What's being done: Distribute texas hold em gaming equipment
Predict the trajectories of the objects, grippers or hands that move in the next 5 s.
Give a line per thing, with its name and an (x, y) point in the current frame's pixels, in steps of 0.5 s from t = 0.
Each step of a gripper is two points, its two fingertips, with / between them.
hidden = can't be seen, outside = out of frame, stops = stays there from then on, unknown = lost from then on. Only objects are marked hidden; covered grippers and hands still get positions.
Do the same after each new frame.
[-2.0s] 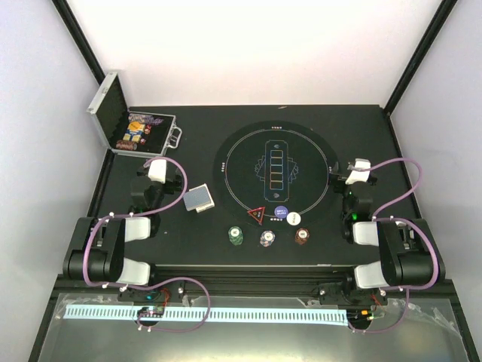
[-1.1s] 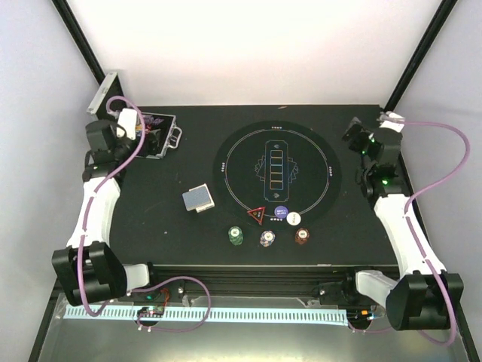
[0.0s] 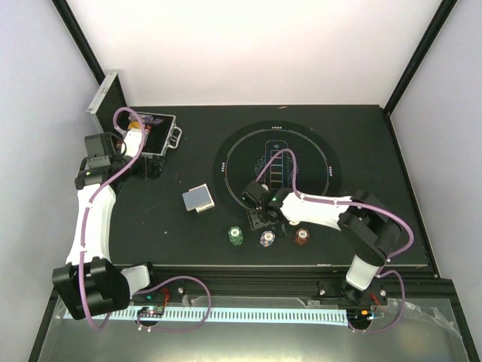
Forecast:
blue small blind button: hidden hidden (281, 212) (281, 212) (281, 212) hidden hidden hidden hidden (276, 164) hidden
right gripper: (252, 216)/(264, 219) (252, 214)/(263, 217) (234, 194)/(245, 198) (222, 170)/(232, 173) (253, 196)/(269, 197) (273, 214)/(288, 213) (274, 213)/(288, 212) (273, 194)/(287, 192) (269, 165)/(284, 164) (268, 158)/(285, 157) (269, 161)/(283, 159)

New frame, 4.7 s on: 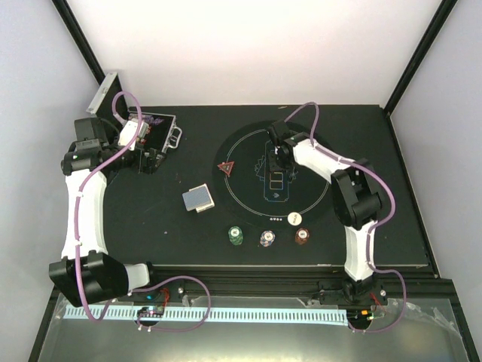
white dealer button: (294, 219) (294, 219) (294, 219) (294, 219) (294, 219) (295, 219) (300, 217) (305, 215) (308, 213) hidden hidden
right gripper: (270, 166)/(284, 164) (268, 158)/(282, 156) (266, 149)/(280, 148) (271, 165)/(285, 163) (284, 215)/(301, 212) (288, 219)/(302, 216) (288, 212)/(302, 209) (287, 204)/(303, 202) (263, 202)/(281, 199) (237, 228)/(252, 222) (228, 237)/(242, 230)

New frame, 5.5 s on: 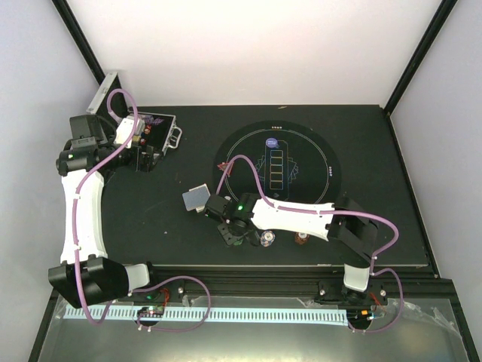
right gripper: (229, 237)/(242, 230) (229, 236)/(241, 229) (228, 235)/(241, 228) (229, 226)/(241, 220) (231, 195)/(244, 189) (230, 182)/(243, 177) (227, 179)/(241, 175) (227, 180)/(242, 176) (227, 181)/(244, 176) (226, 209)/(243, 202) (226, 239)/(242, 231)

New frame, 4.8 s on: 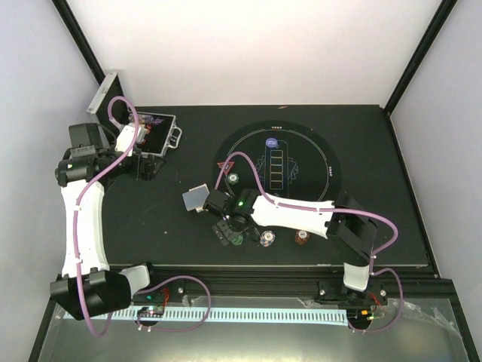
green poker chips: (236, 235) (236, 235) hidden hidden hidden hidden (287, 147) stops
right gripper: (224, 239)/(241, 230) (228, 239)/(243, 232) (230, 238)/(242, 232) (228, 239)/(241, 232) (231, 233)/(244, 226) (257, 172)/(271, 167) (276, 152)/(289, 149) (282, 146)/(296, 145) (280, 141)/(297, 139) (234, 216)/(250, 208) (225, 242)/(242, 233)

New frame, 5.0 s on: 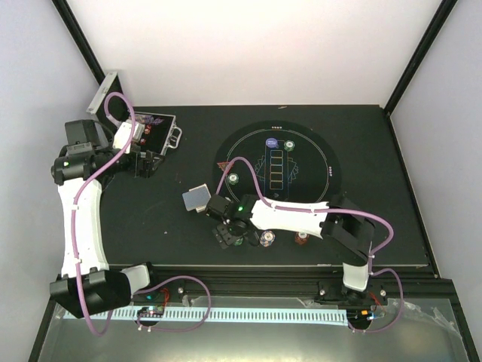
green poker chips: (236, 238) hidden hidden hidden hidden hidden hidden hidden (293, 210) (293, 210) hidden
right gripper: (225, 242)/(242, 233) (229, 241)/(244, 234) (230, 241)/(243, 234) (230, 241)/(243, 234) (230, 241)/(243, 234) (237, 232)/(250, 226) (261, 214)/(274, 210) (285, 209)/(298, 206) (286, 210)/(300, 207) (274, 215)/(291, 210) (258, 241)/(274, 234)

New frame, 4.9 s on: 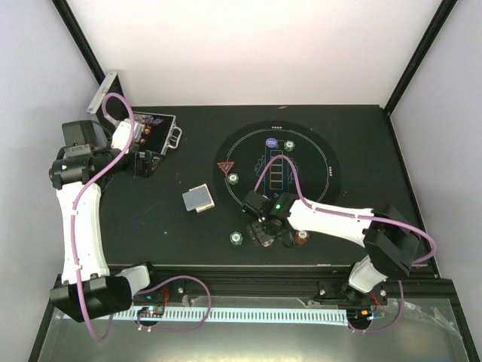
blue and white poker chips: (267, 237) hidden hidden hidden hidden hidden (233, 190) stops
right gripper: (257, 241)/(273, 234) (260, 241)/(275, 235) (261, 240)/(274, 234) (259, 238)/(273, 232) (241, 217)/(254, 211) (229, 198)/(242, 193) (228, 191)/(241, 187) (229, 189)/(244, 184) (246, 215)/(262, 209) (258, 237)/(274, 230) (261, 241)/(275, 234)

